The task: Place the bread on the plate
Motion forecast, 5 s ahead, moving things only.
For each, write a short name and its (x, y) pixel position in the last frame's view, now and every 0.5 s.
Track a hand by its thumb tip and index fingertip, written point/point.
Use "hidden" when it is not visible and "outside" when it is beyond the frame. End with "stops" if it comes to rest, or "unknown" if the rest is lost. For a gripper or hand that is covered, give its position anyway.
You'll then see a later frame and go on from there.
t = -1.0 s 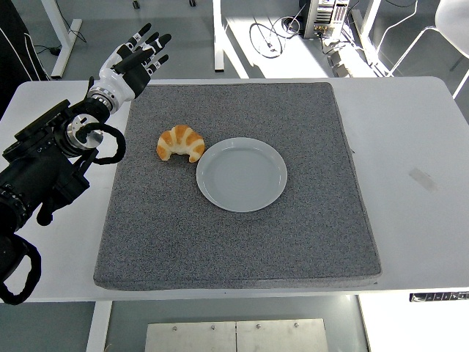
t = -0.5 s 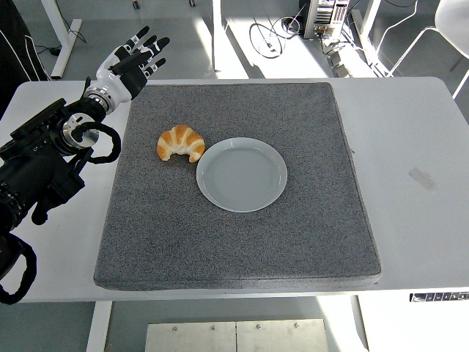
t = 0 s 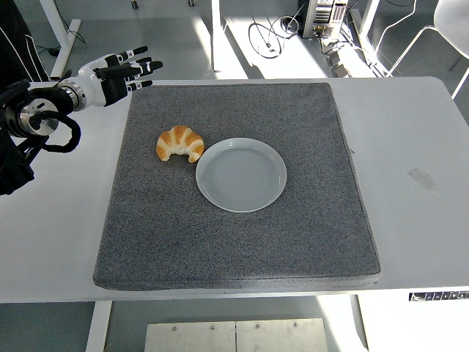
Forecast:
golden croissant: (180, 142) (180, 142) (180, 142) (180, 142) (180, 142) (180, 142) (180, 145) (174, 110) (173, 62) (223, 62) (250, 79)
black and white robot hand: (161, 65)/(147, 48) (155, 112)/(151, 70) (165, 131)/(174, 82) (164, 152)/(180, 106) (175, 156)/(189, 111) (186, 158)/(201, 115) (185, 158)/(199, 129) (178, 120)/(191, 99) (178, 72)/(191, 51) (227, 71)/(244, 51) (253, 89)/(273, 71)

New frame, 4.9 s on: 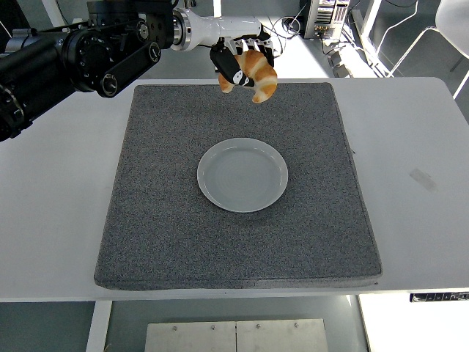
golden croissant: (249, 74) (250, 92) (235, 143) (227, 163) (223, 163) (230, 160) (230, 165) stops
black and white robot hand: (253, 84)/(273, 65) (253, 101)/(274, 84) (236, 151)/(258, 137) (229, 171)/(249, 158) (225, 171)/(244, 158) (222, 172)/(255, 142) (236, 151)/(273, 106) (253, 89)/(290, 26) (203, 23)/(195, 1) (159, 12)/(126, 0) (136, 19)/(101, 9)

